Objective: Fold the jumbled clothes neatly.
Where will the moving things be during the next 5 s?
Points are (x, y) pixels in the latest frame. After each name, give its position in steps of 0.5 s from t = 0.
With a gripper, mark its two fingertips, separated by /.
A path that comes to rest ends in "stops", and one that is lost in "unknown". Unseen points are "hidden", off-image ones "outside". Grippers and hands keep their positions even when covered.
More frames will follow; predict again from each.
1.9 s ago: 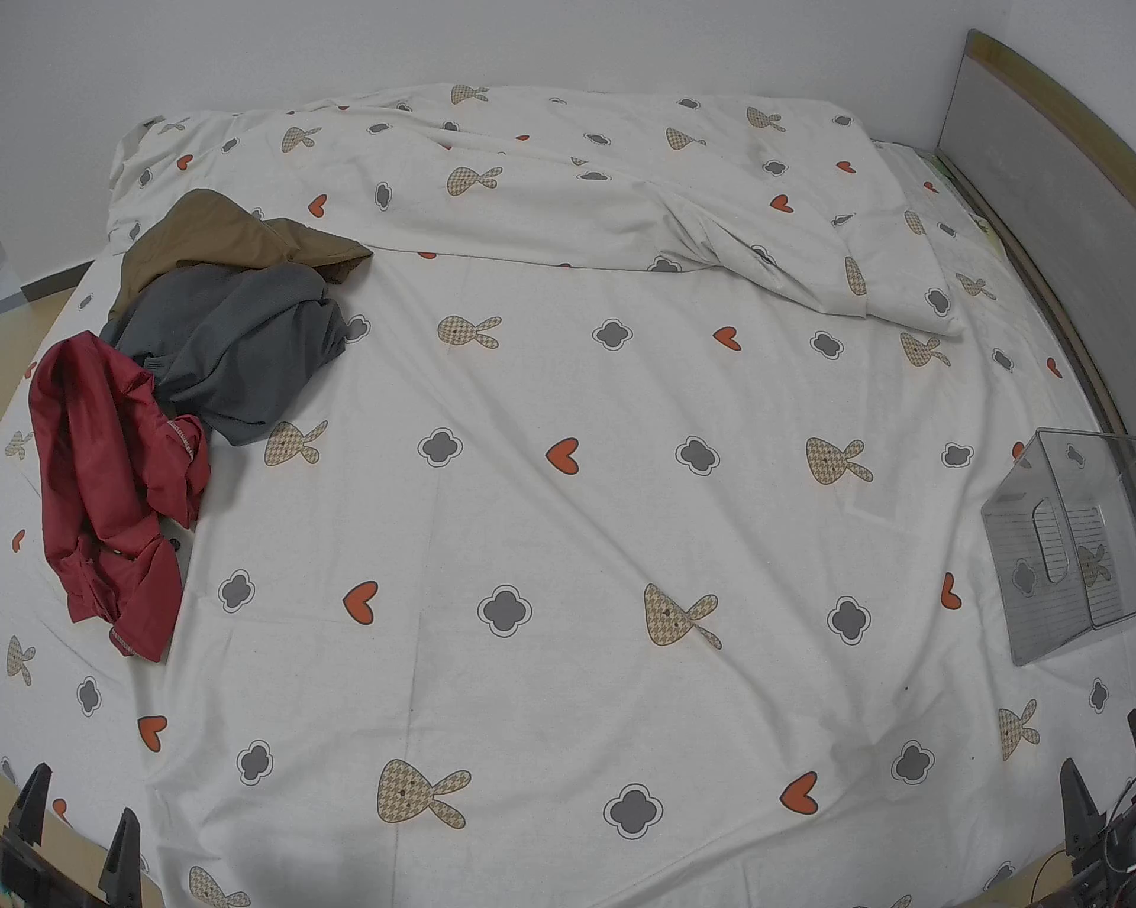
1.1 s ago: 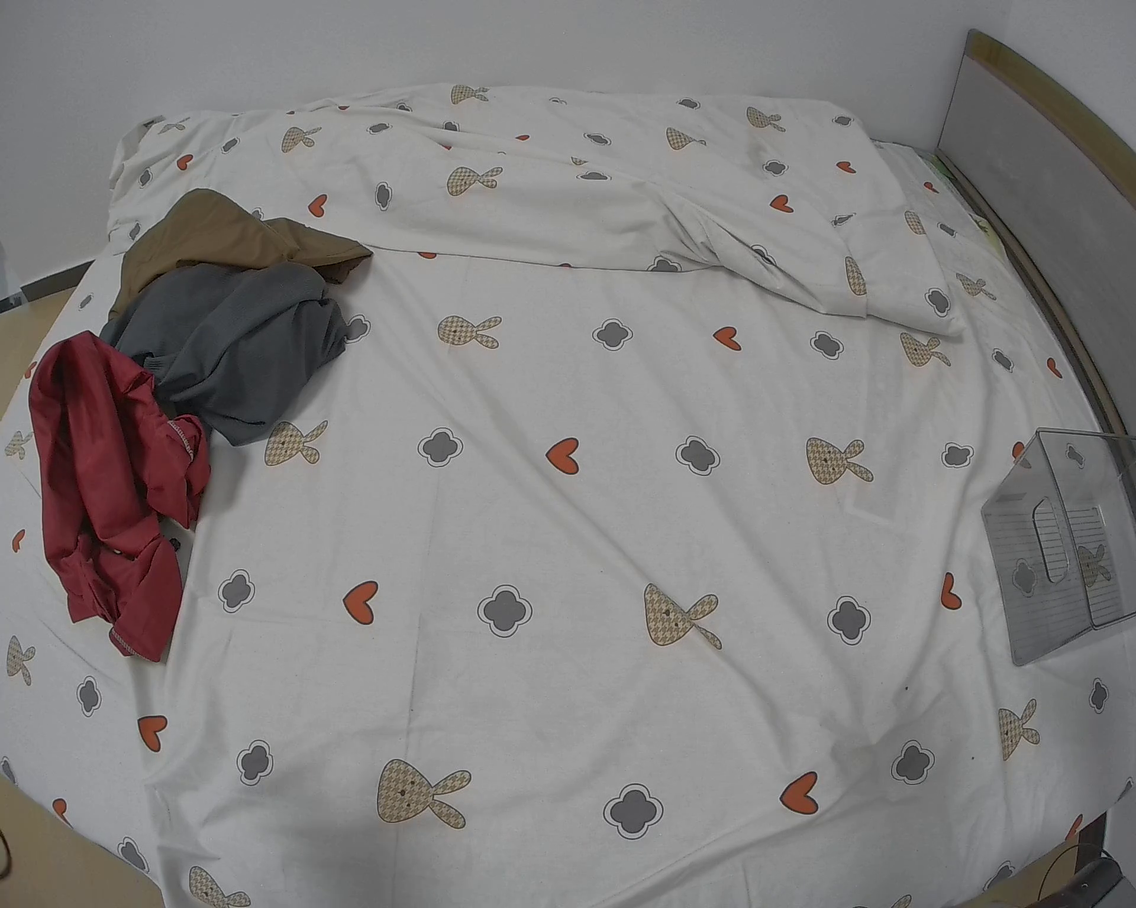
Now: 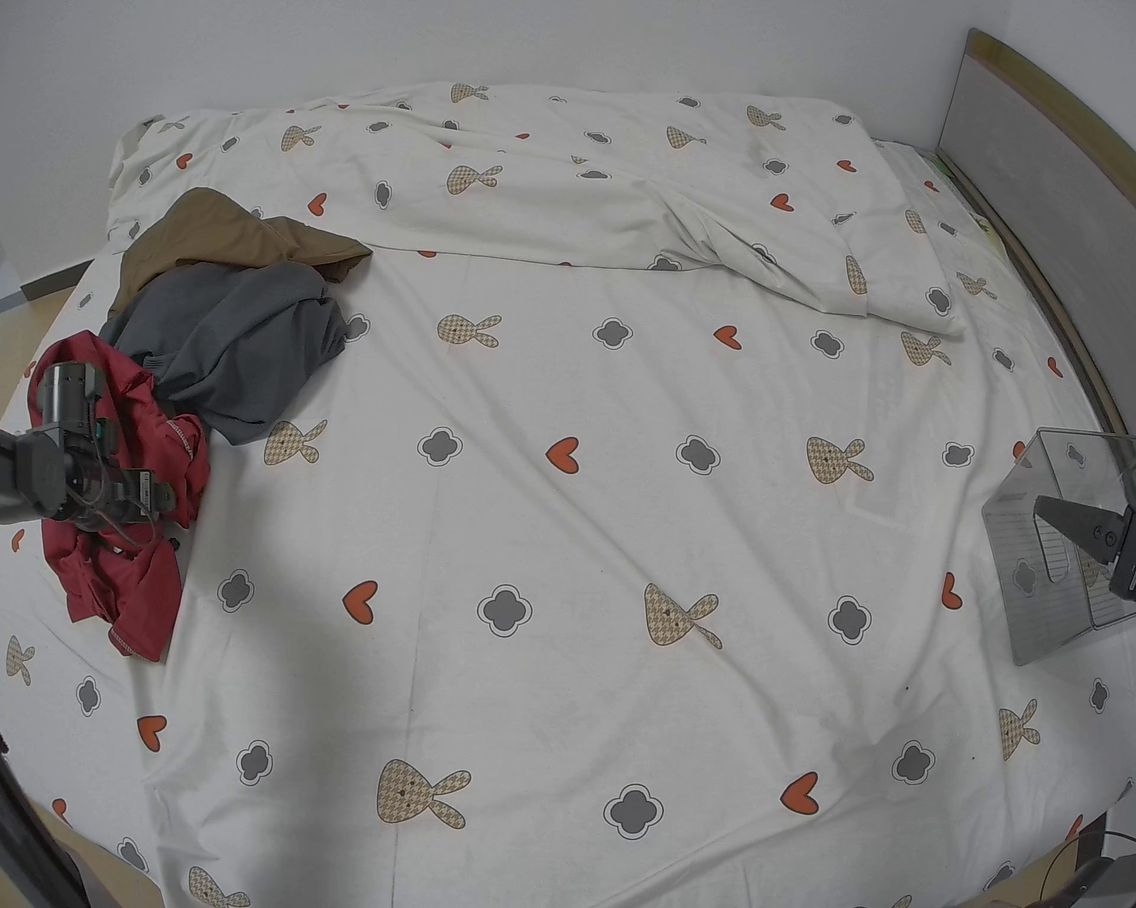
red button-up shirt: (117, 488) (122, 490) (124, 481) (195, 431) (351, 337) (444, 349) (477, 455) (497, 518) stops
robot's left gripper: (110, 499)/(176, 498) (157, 498)/(201, 501) (170, 454)/(175, 454) (276, 348)/(283, 348) (385, 146)/(395, 142) (470, 206)/(490, 203) (342, 286)/(482, 278) (189, 358)/(295, 347) (102, 410)/(190, 395) (96, 416)/(181, 402) (94, 416)/(179, 401)
robot's right gripper: (1041, 503)/(1088, 526) (1014, 519)/(1064, 537) (1012, 520)/(1062, 538) (996, 539)/(1048, 550) (967, 579)/(1022, 578) (931, 633)/(991, 618) (792, 586)/(870, 563) (605, 629)/(693, 603) (528, 626)/(623, 609) (522, 610)/(611, 598) (626, 580)/(634, 580)

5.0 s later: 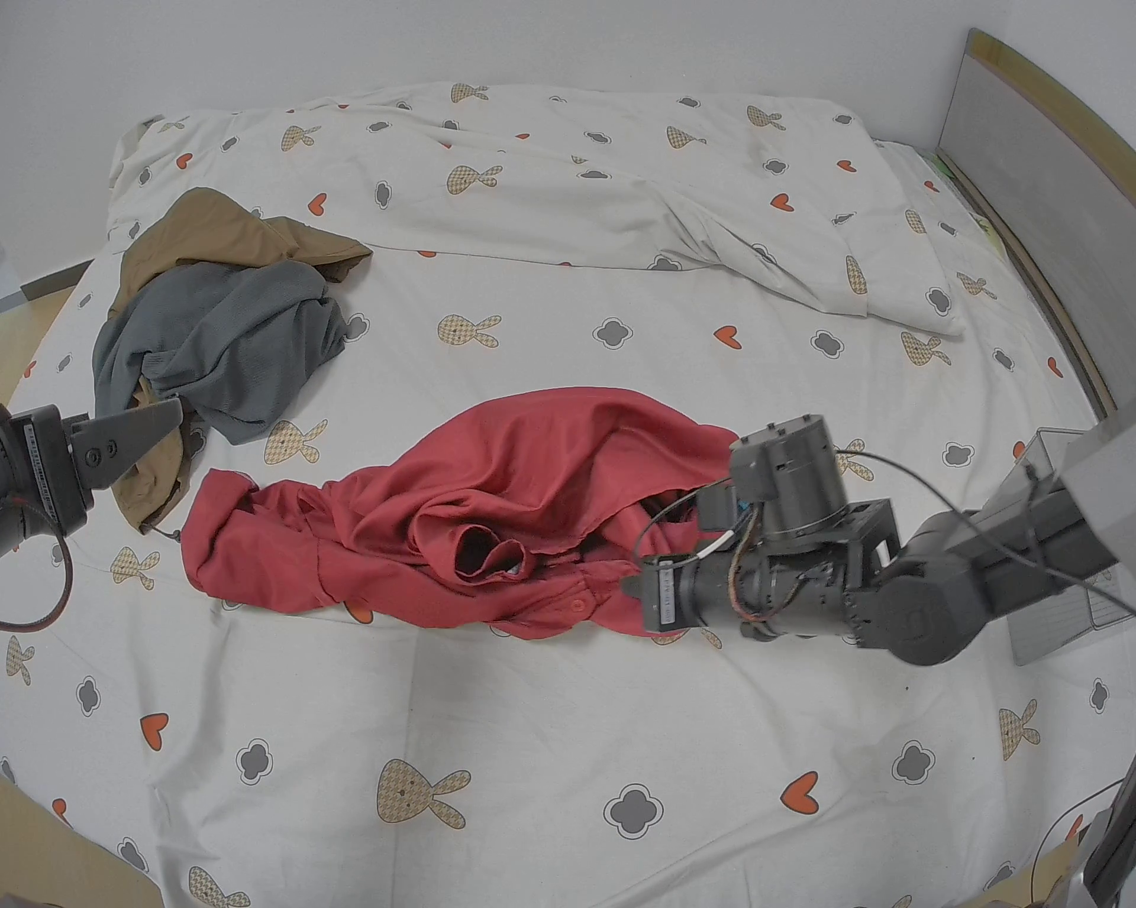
red button-up shirt: (504, 518) (598, 540) (632, 541) (632, 541) (632, 541) (632, 541) (633, 540) (654, 552) (700, 580) (737, 603) (737, 603)
robot's left gripper: (94, 416)/(179, 401) (92, 413)/(176, 397) (95, 415)/(180, 400) (97, 419)/(182, 406) (97, 422)/(183, 410) (100, 428)/(186, 417) (100, 428)/(186, 417) (101, 428)/(187, 418) (107, 432)/(193, 422) (124, 440)/(213, 433) (163, 453)/(256, 455)
robot's right gripper: (626, 580)/(634, 580) (813, 515)/(821, 515) (815, 505)/(895, 514) (781, 602)/(870, 588) (705, 659)/(792, 648) (688, 636)/(772, 633) (706, 633)/(750, 632) (777, 657)/(783, 656) (951, 644)/(956, 644) (954, 666)/(1013, 670) (936, 575)/(1001, 592)

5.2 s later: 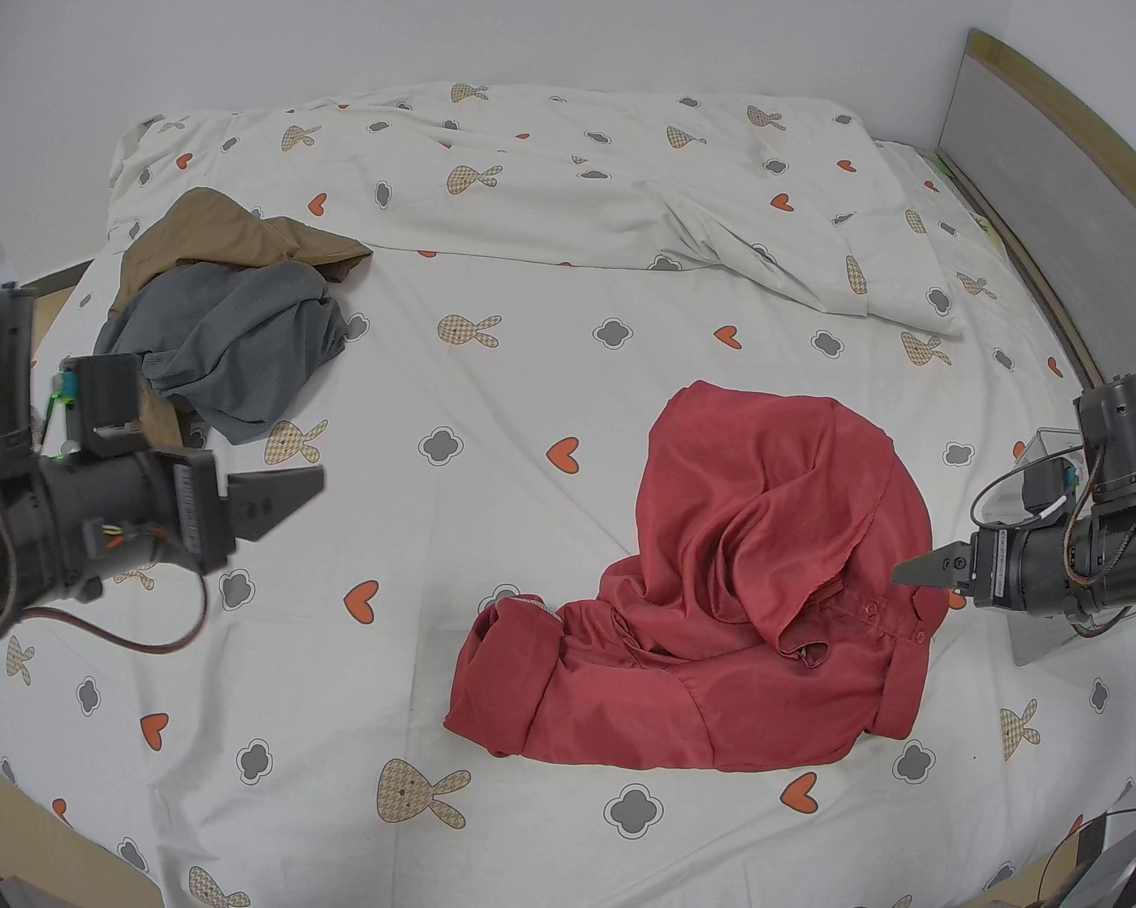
red button-up shirt: (737, 603) (737, 603) (737, 603) (657, 604) (588, 604) (579, 601) (578, 600) (567, 591) (525, 566) (504, 574) (483, 582)
robot's left gripper: (225, 454)/(331, 470) (401, 480)/(529, 526) (404, 486)/(531, 535) (424, 505)/(550, 567) (493, 519)/(617, 590) (541, 545)/(646, 619) (547, 561)/(605, 603) (397, 427)/(402, 428) (155, 412)/(158, 412) (82, 496)/(107, 494) (79, 464)/(144, 450)
robot's right gripper: (896, 574)/(965, 592) (912, 559)/(976, 587) (943, 539)/(998, 576) (945, 537)/(1001, 575) (947, 538)/(1001, 576) (952, 534)/(1006, 573) (955, 530)/(1009, 571) (953, 534)/(1007, 573) (944, 545)/(999, 581) (924, 567)/(982, 598) (915, 578)/(974, 605)

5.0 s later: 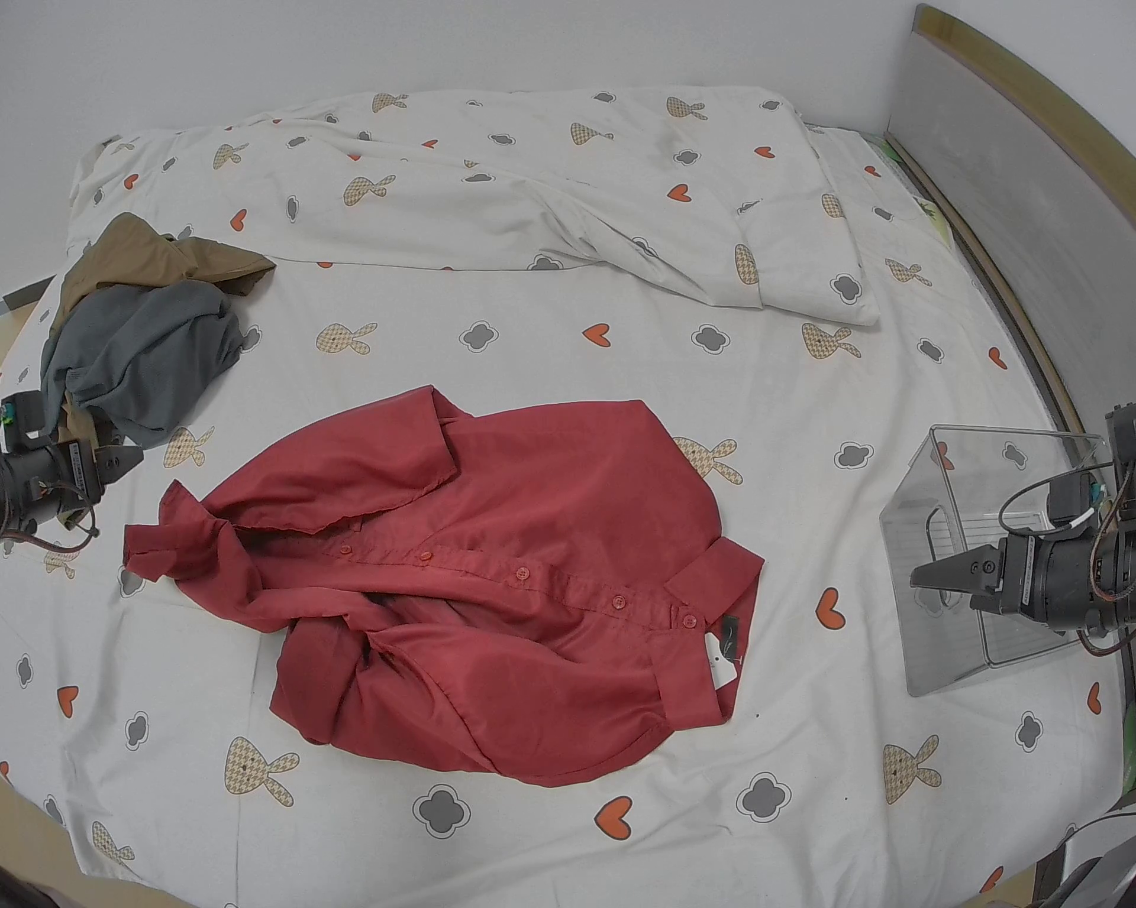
red button-up shirt: (483, 582) (483, 582) (483, 582) (483, 582) (483, 582) (481, 580) (470, 573) (454, 566) (443, 566) stops
robot's left gripper: (79, 464)/(144, 450) (162, 426)/(246, 433) (349, 430)/(440, 466) (373, 436)/(458, 472) (377, 434)/(460, 468) (401, 445)/(405, 447) (268, 372)/(271, 373) (191, 336)/(195, 336) (128, 348)/(197, 348) (97, 382)/(162, 375) (163, 440)/(206, 429)
robot's right gripper: (915, 578)/(974, 605) (911, 583)/(970, 609) (908, 589)/(968, 614) (908, 591)/(968, 615) (908, 591)/(968, 615) (908, 591)/(968, 615) (907, 592)/(967, 616) (904, 596)/(964, 619) (901, 598)/(962, 621) stops

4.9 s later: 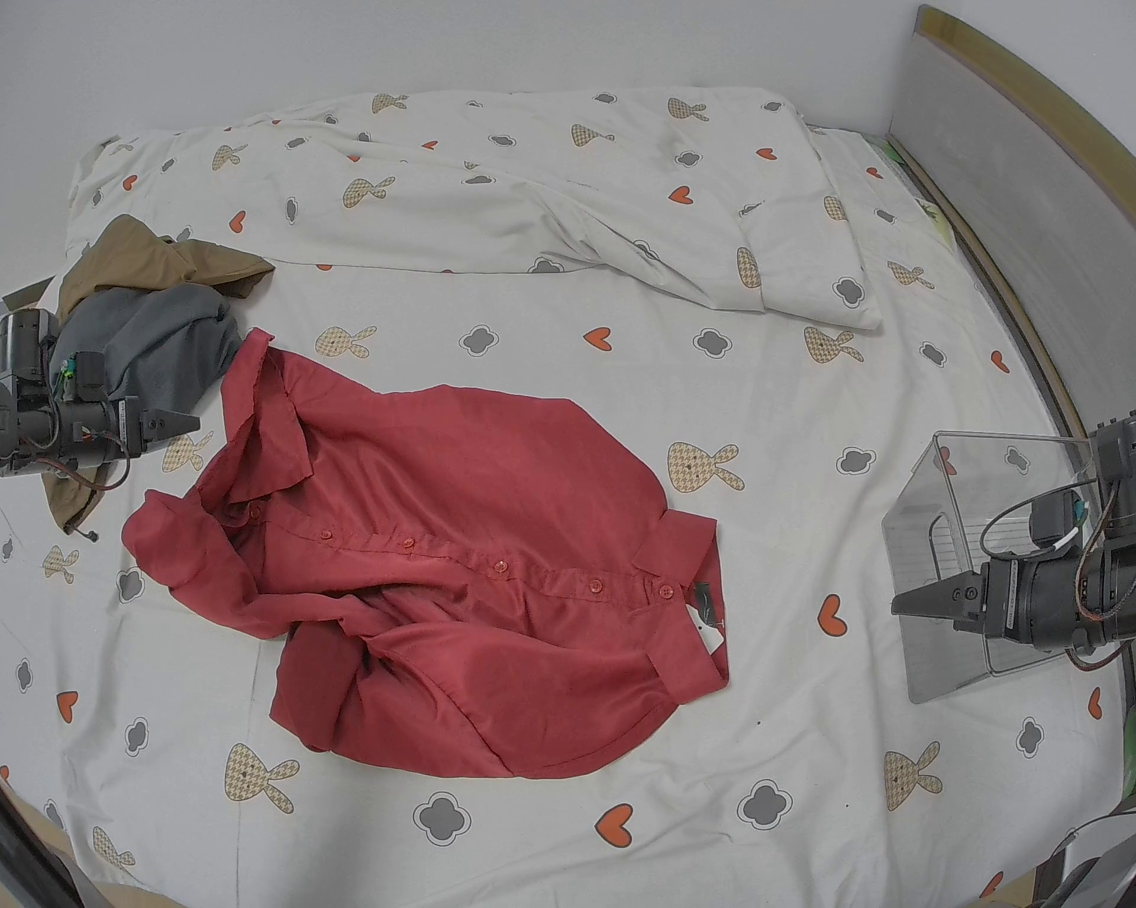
robot's left gripper: (152, 431)/(201, 422) (182, 470)/(235, 469) (234, 430)/(312, 452) (251, 437)/(327, 460) (204, 430)/(276, 448) (117, 426)/(184, 437) (74, 438)/(137, 442) (57, 461)/(118, 454) (126, 499)/(166, 478) (135, 595)/(186, 593) (137, 594)/(187, 586)
robot's right gripper: (897, 605)/(958, 626) (894, 609)/(956, 630) (893, 611)/(955, 631) (893, 611)/(955, 631) (892, 612)/(954, 632) (891, 613)/(954, 633) (890, 614)/(953, 634) (889, 615)/(952, 634) (869, 649)/(935, 656) (782, 715)/(858, 693) (715, 704)/(798, 690)

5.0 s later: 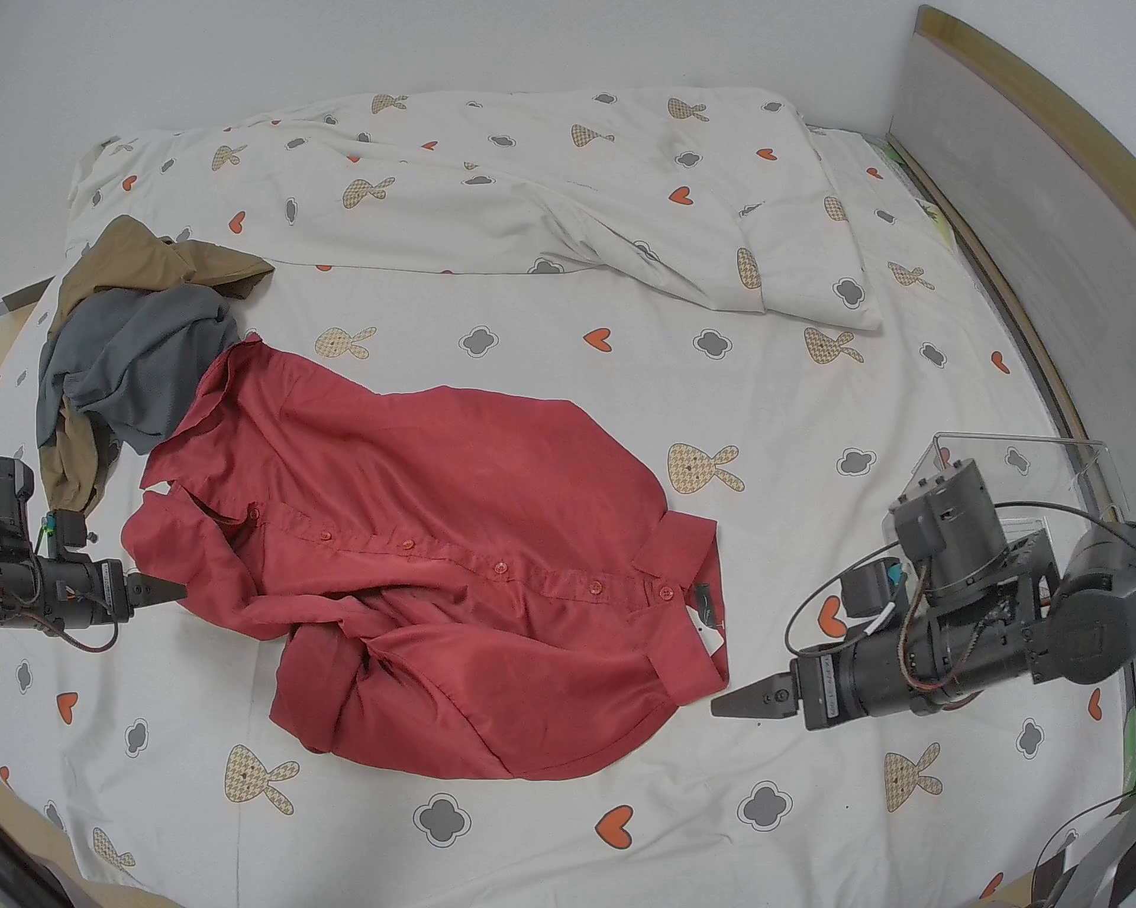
red button-up shirt: (430, 566) (430, 566) (430, 566) (430, 566) (430, 566) (439, 579) (449, 594) (456, 607) stops
robot's left gripper: (137, 594)/(187, 586) (116, 568)/(169, 563) (104, 550)/(158, 548) (100, 543)/(155, 543) (103, 547)/(158, 547) (104, 548)/(160, 548) (106, 550)/(161, 550) (107, 553)/(162, 553) (121, 557)/(177, 564) (186, 600)/(256, 646) (204, 564)/(273, 614)
robot's right gripper: (715, 704)/(798, 690) (652, 727)/(730, 718) (587, 752)/(667, 755) (551, 761)/(634, 769) (551, 744)/(603, 754) (602, 764)/(607, 765) (676, 849)/(681, 848) (672, 860)/(707, 854) (651, 815)/(728, 797) (706, 720)/(770, 718) (748, 671)/(803, 679)

